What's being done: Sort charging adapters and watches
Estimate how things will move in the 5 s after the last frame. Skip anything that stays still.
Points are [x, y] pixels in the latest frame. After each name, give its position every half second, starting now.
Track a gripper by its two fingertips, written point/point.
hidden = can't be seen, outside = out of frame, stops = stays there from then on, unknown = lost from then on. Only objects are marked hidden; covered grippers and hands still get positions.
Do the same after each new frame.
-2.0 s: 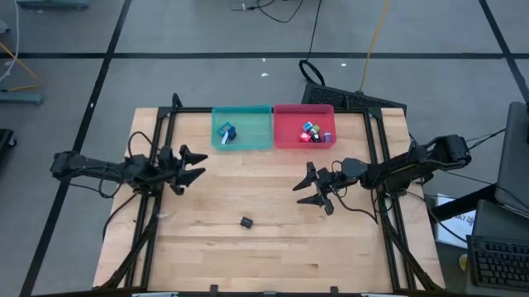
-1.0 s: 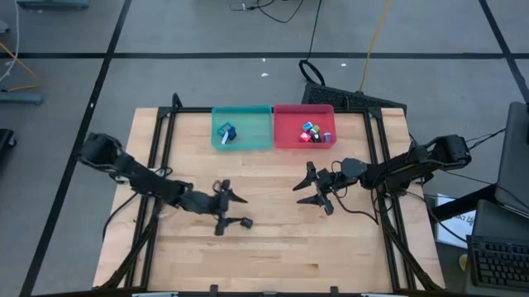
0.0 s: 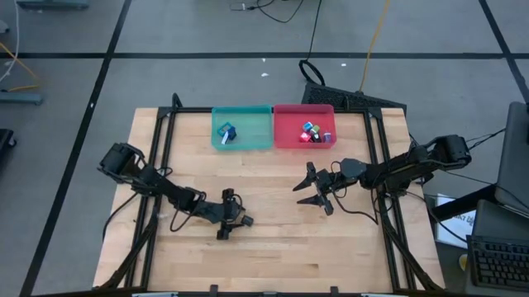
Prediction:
black charging adapter: [247, 221] [250, 218] [253, 210] [260, 206] [261, 205] [261, 205] [261, 205] [262, 204] [269, 195] [278, 183] [284, 178]
robot's left gripper: [246, 211]/[244, 225] [248, 211]/[247, 222] [249, 208]/[249, 215] [252, 205]/[252, 207] [258, 188]/[260, 195] [260, 195]/[260, 210] [261, 197]/[261, 209] [260, 198]/[260, 207] [261, 189]/[262, 196] [274, 178]/[275, 185] [281, 175]/[282, 181]
robot's right gripper: [296, 201]/[292, 190] [296, 201]/[292, 190] [296, 201]/[292, 190] [294, 197]/[291, 186] [293, 195]/[291, 184] [294, 196]/[291, 185] [294, 196]/[291, 185] [294, 196]/[291, 185] [293, 196]/[291, 185] [289, 181]/[290, 172] [290, 184]/[288, 174]

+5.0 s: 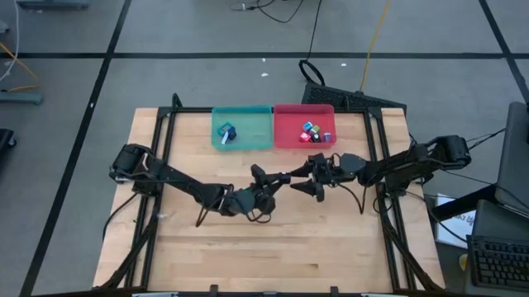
black charging adapter: [284, 178] [288, 178] [288, 178] [288, 177] [289, 175] [289, 173] [297, 159] [311, 133] stops
robot's left gripper: [281, 175]/[282, 181] [286, 174]/[286, 181] [285, 173]/[287, 183] [268, 178]/[271, 190] [229, 156]/[232, 168] [212, 156]/[214, 167] [208, 164]/[208, 175] stops
robot's right gripper: [290, 184]/[288, 174] [290, 183]/[288, 174] [289, 181]/[288, 176] [289, 178]/[289, 173] [289, 178]/[289, 172] [289, 177]/[289, 171] [291, 159]/[293, 154] [311, 134]/[318, 130] [311, 132]/[321, 125] [327, 138]/[337, 129] [325, 168]/[326, 156]

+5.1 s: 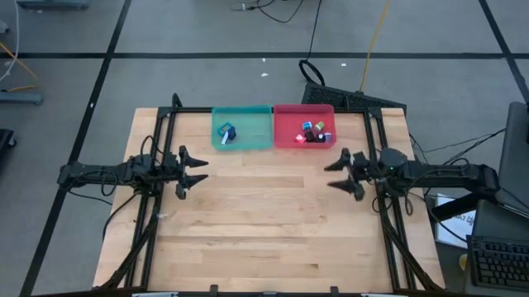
robot's right gripper: [327, 180]/[324, 167] [340, 187]/[332, 174] [342, 194]/[333, 181] [341, 185]/[336, 170] [339, 181]/[336, 166] [334, 175]/[334, 161] [333, 177]/[333, 162] [333, 177]/[333, 163] [333, 177]/[333, 163] [333, 180]/[333, 166] [332, 182]/[332, 167]

